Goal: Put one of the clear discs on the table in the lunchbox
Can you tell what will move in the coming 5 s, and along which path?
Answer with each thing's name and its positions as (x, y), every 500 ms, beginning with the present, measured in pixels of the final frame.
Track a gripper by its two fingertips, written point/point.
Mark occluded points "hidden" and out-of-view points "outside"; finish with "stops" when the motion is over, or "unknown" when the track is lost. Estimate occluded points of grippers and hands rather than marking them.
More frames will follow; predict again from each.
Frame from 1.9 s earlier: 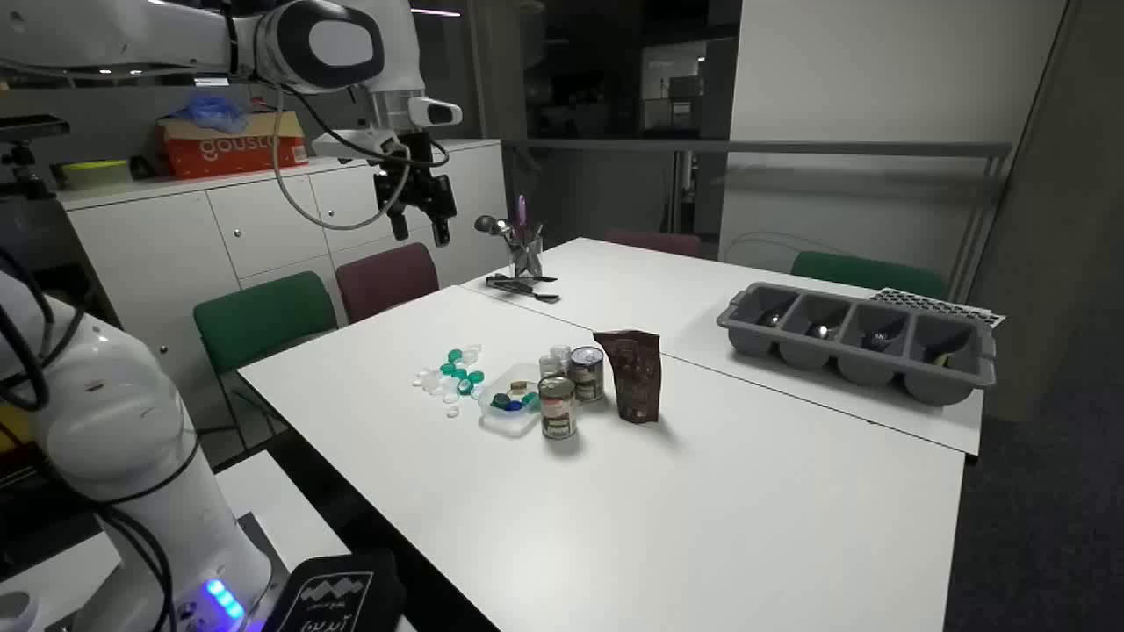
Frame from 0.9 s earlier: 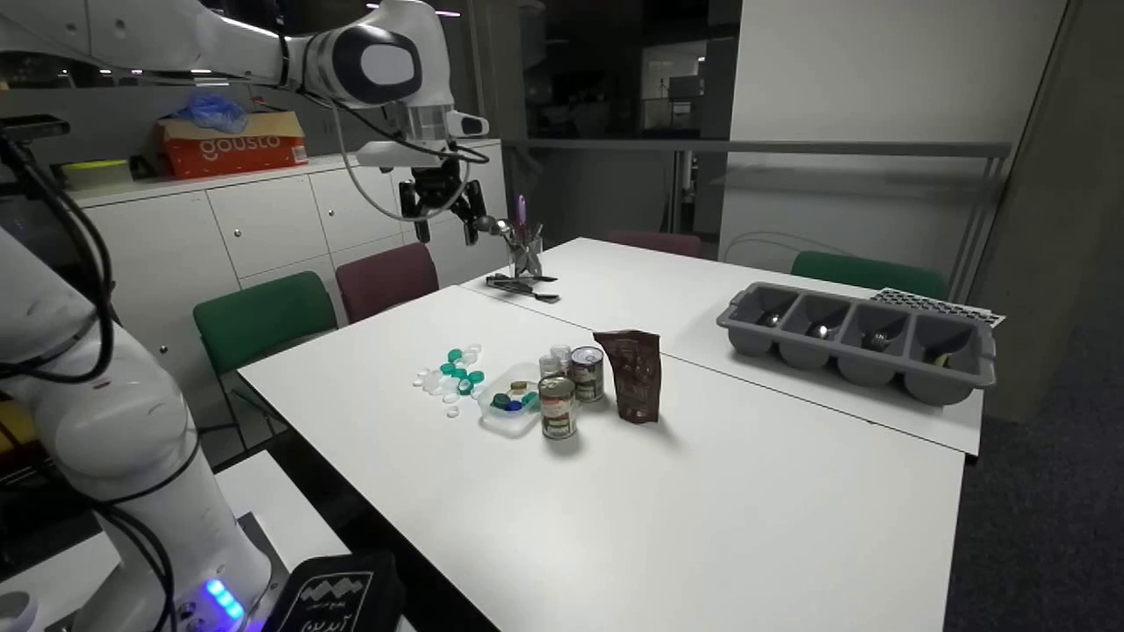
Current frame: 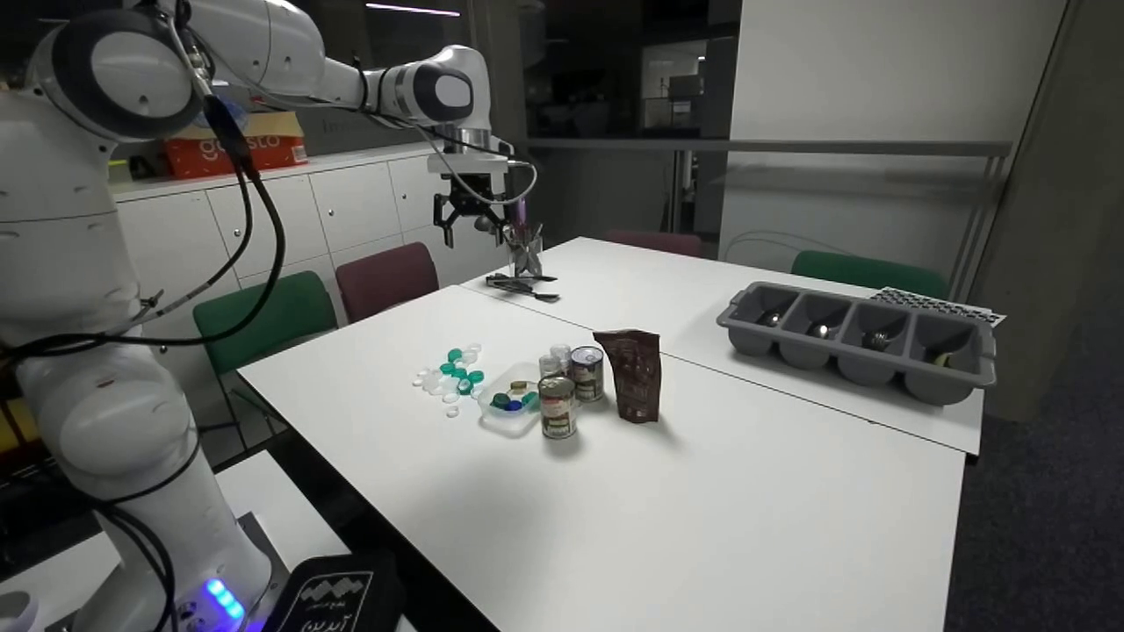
gripper: (499, 248)/(455, 249) (500, 248)/(456, 250) (518, 271)/(480, 278) (520, 280)/(490, 289) (521, 280)/(493, 288) (517, 289)/(491, 296) (500, 303)/(480, 311) (486, 308)/(472, 317) (485, 321)/(474, 330) (472, 331)/(462, 341) (467, 335)/(454, 344)

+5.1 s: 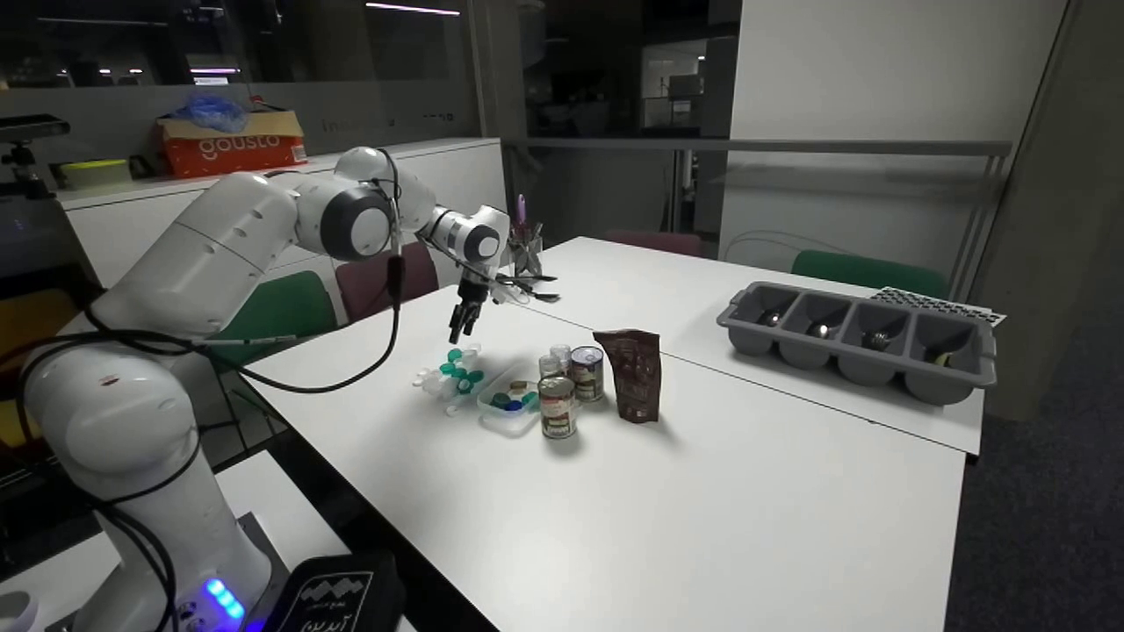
clear plastic disc: (469, 358) (469, 358) (469, 358) (469, 358) (469, 358) (469, 358) (467, 360) (467, 362) (464, 358) (459, 348) (448, 344)
gripper: (467, 336)/(454, 344) (470, 343)/(456, 350) (470, 344)/(456, 352) (470, 352)/(458, 359) (470, 353)/(460, 361) (469, 358)/(463, 367) (468, 363)/(465, 369) (467, 367)/(467, 368) (465, 364)/(465, 364) (460, 353)/(459, 353) (452, 353)/(452, 353)

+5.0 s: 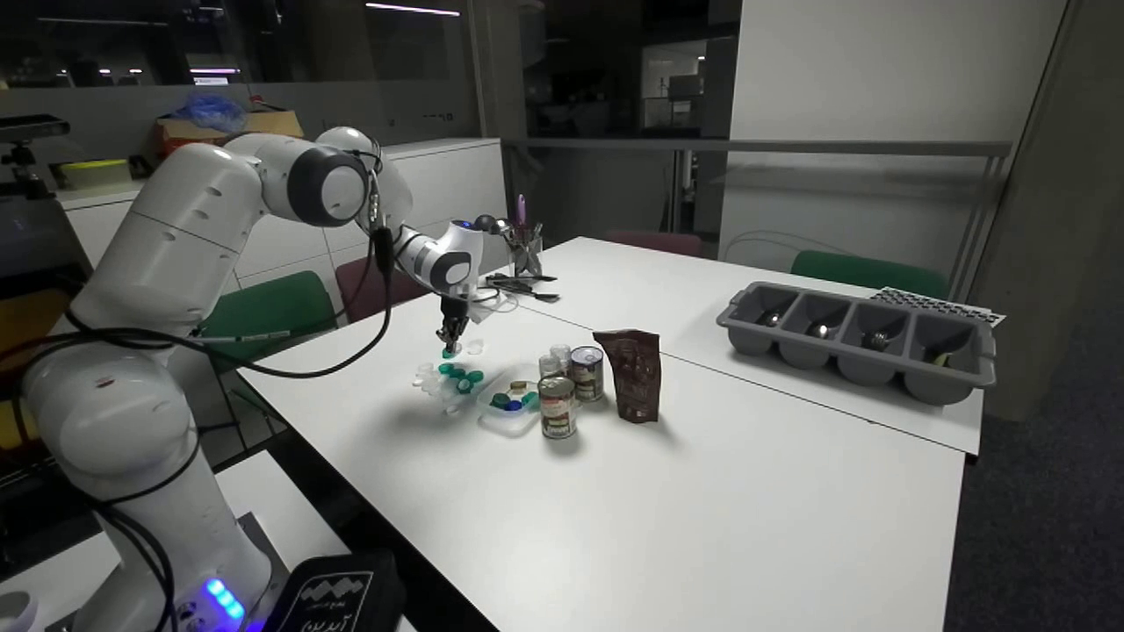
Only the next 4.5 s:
clear plastic disc: (448, 344) (430, 336) (442, 335) (457, 335) (474, 348) (491, 364) (505, 379) (510, 386) stops
gripper: (452, 353)/(452, 353) (433, 340)/(432, 340) (435, 341)/(434, 341) (447, 336)/(446, 336) (472, 350)/(471, 349) (489, 362)/(487, 361) (507, 371)/(489, 358) (470, 383)/(440, 368) (414, 395)/(382, 383) (379, 345)/(342, 340)

